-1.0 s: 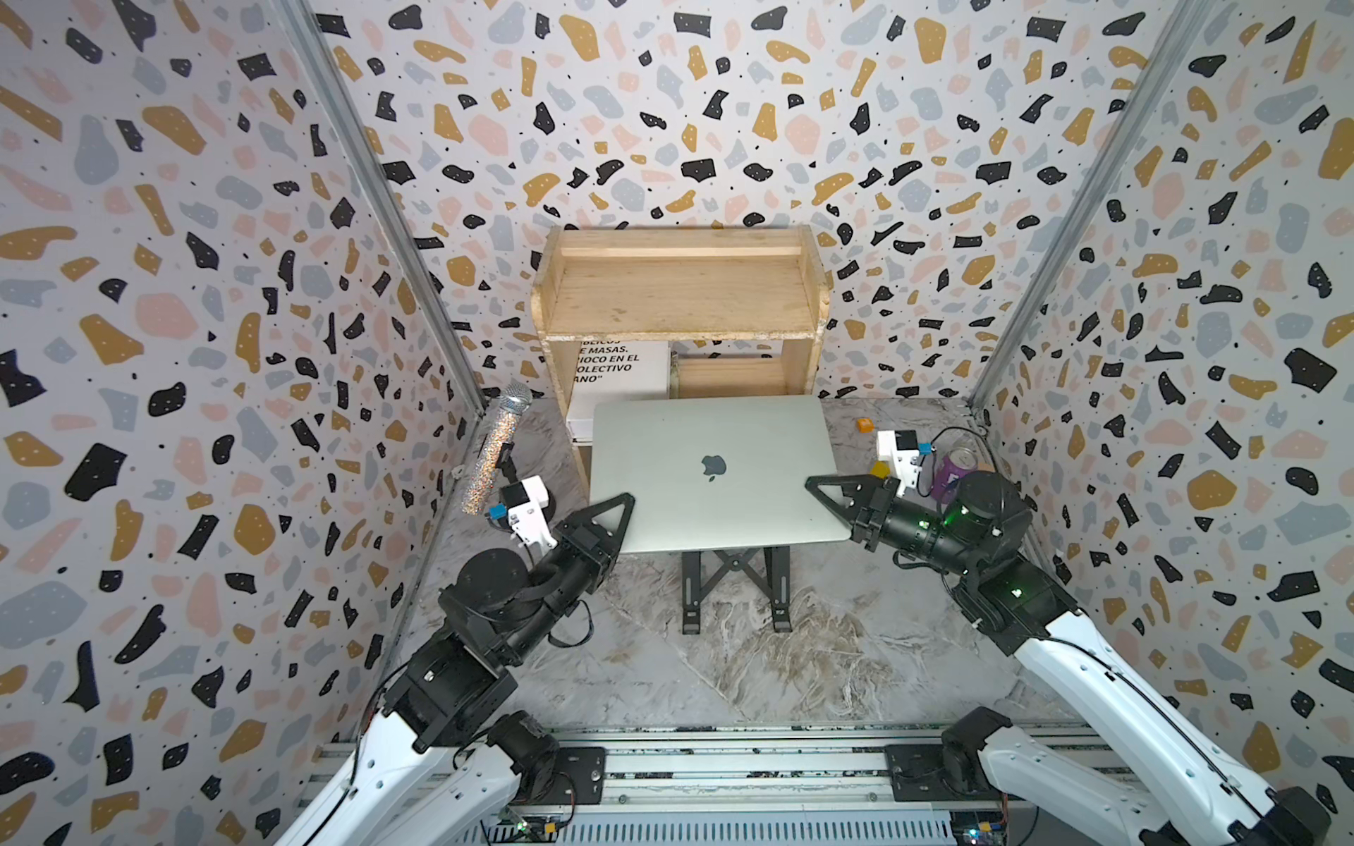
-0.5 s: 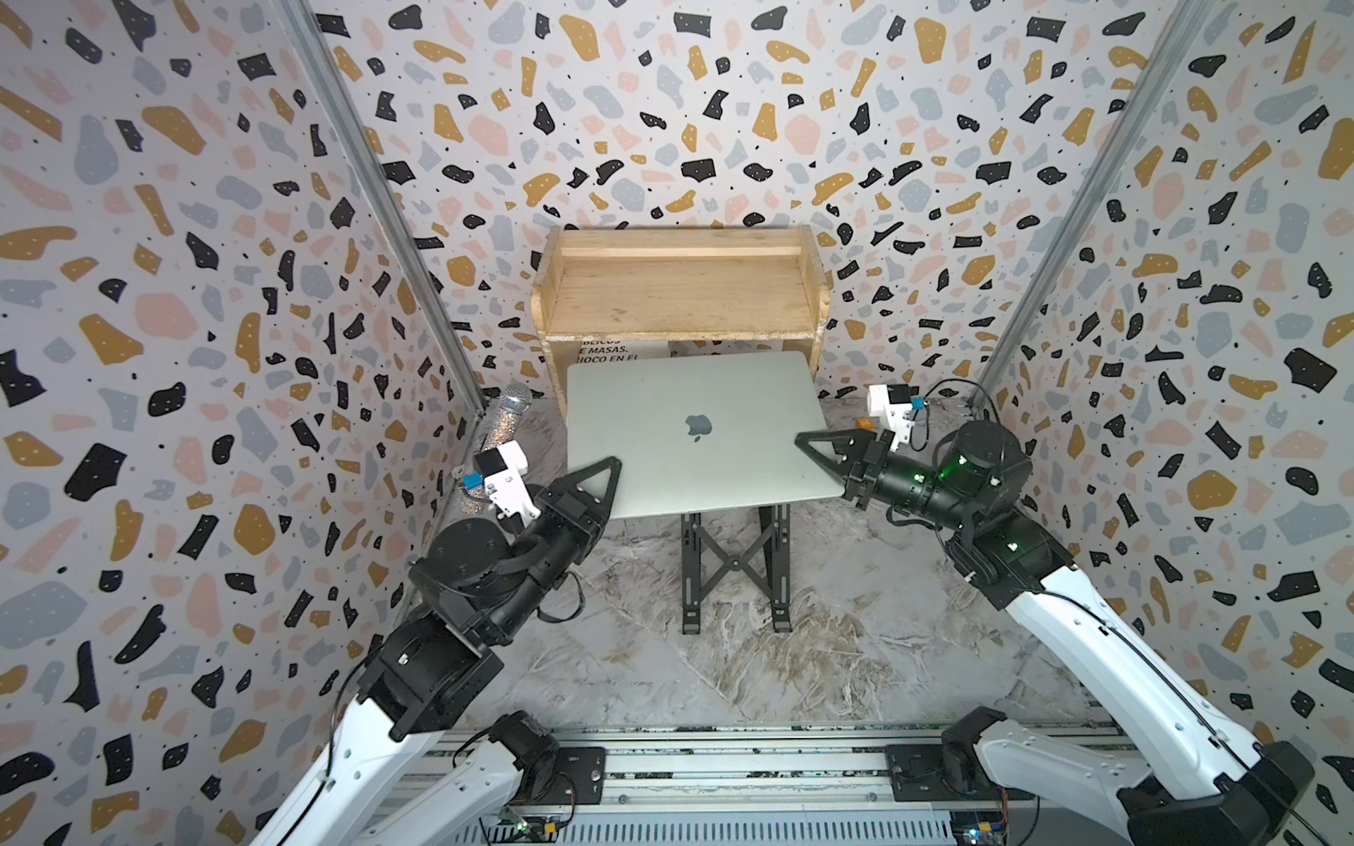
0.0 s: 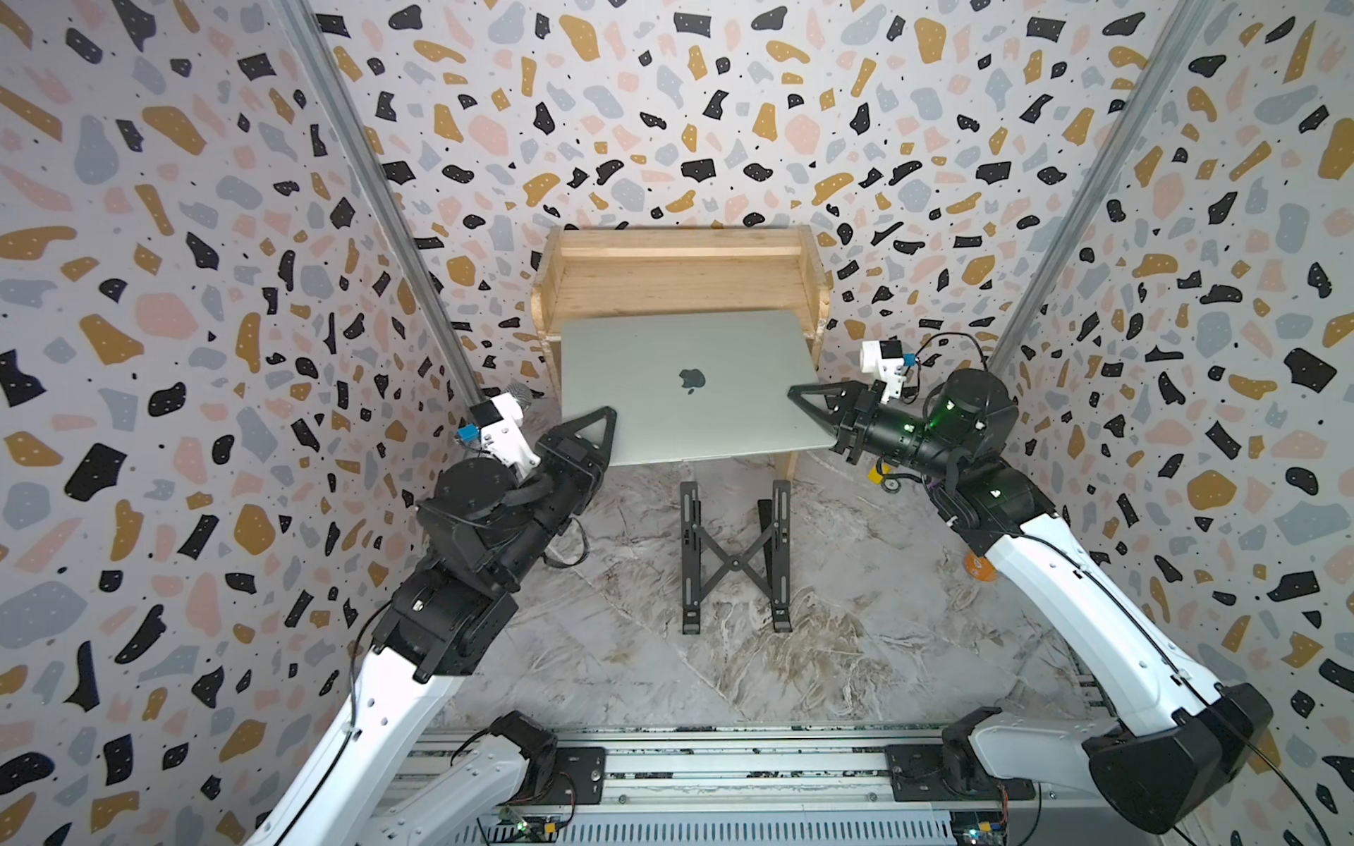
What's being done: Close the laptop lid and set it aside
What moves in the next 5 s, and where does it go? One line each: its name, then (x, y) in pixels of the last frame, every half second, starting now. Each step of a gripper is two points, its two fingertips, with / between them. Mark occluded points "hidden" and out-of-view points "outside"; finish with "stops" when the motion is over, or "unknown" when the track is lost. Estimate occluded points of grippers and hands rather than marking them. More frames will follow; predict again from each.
silver laptop: (692, 385) (690, 362) (694, 338) (689, 335) (681, 339) (679, 341) (679, 341) (679, 341) (679, 339) (680, 333) (681, 327)
left gripper: (613, 410)/(609, 427) (618, 383)/(613, 400) (618, 357)/(613, 374) (614, 333)/(610, 353) (612, 331)/(608, 352) (598, 348)/(594, 384) (597, 387)/(592, 404) (668, 418)/(663, 428) (685, 396)/(685, 411) (692, 387)/(693, 403) (699, 378)/(701, 395)
right gripper: (789, 391)/(798, 404) (781, 366)/(789, 376) (781, 345)/(789, 355) (775, 341)/(784, 352) (768, 344)/(776, 354) (766, 344)/(774, 355) (765, 343)/(774, 353) (764, 343)/(772, 353) (765, 342)/(772, 356) (769, 338)/(772, 368) (773, 335)/(772, 380)

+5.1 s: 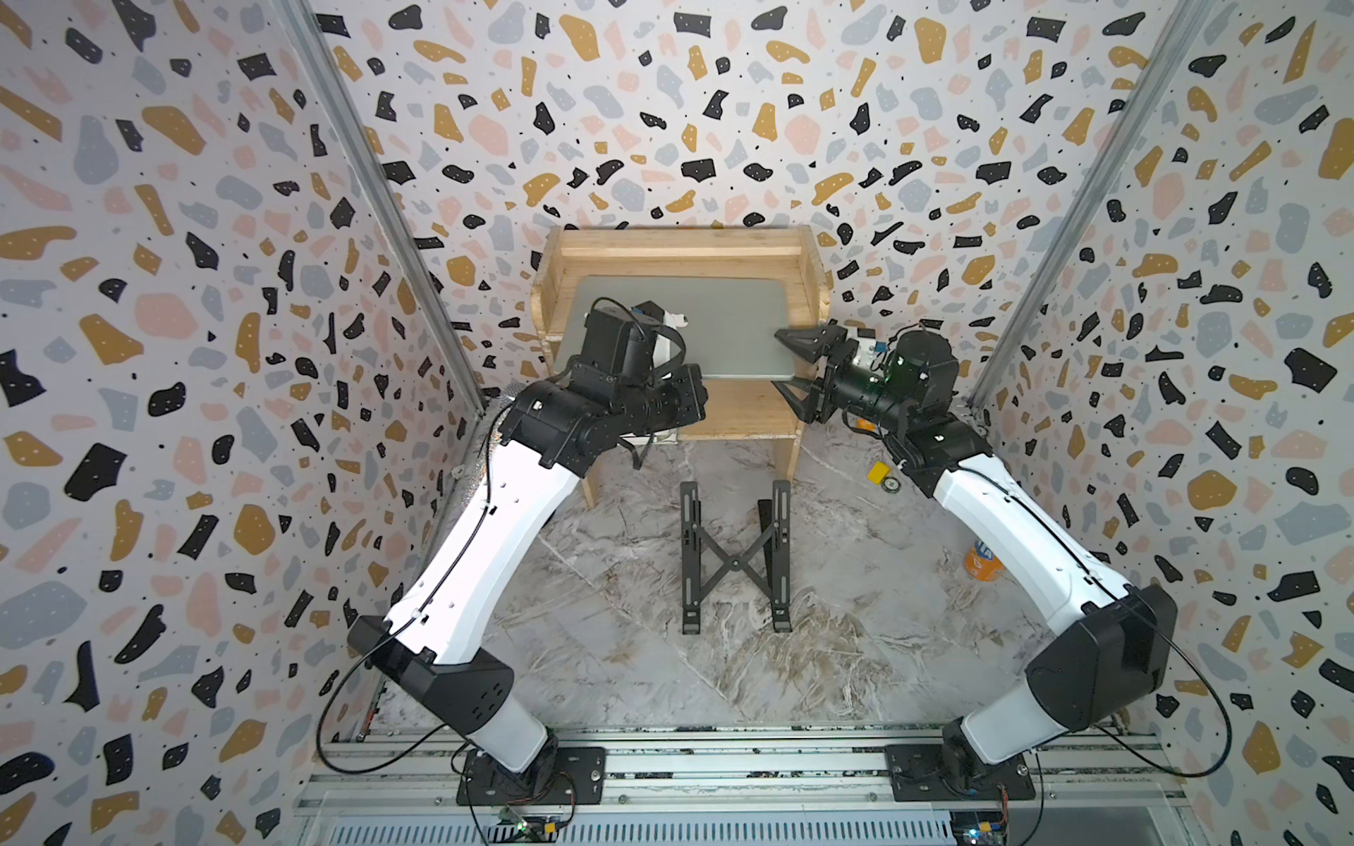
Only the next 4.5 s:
silver laptop: (681, 326) (682, 314) (683, 302) stops
left gripper: (700, 376)/(702, 393) (707, 364)/(709, 382) (713, 351)/(715, 370) (711, 346)/(713, 365) (716, 343)/(720, 360) (690, 400)/(688, 423) (633, 467)/(640, 486) (562, 522)/(593, 529) (558, 536)/(592, 537) (562, 537)/(598, 537)
right gripper: (774, 334)/(772, 383) (797, 371)/(794, 416) (819, 408)/(817, 448) (817, 452)/(824, 487) (817, 470)/(827, 502) (819, 484)/(837, 512) (840, 505)/(865, 521) (872, 527)/(901, 526) (890, 536)/(921, 533) (893, 532)/(925, 532)

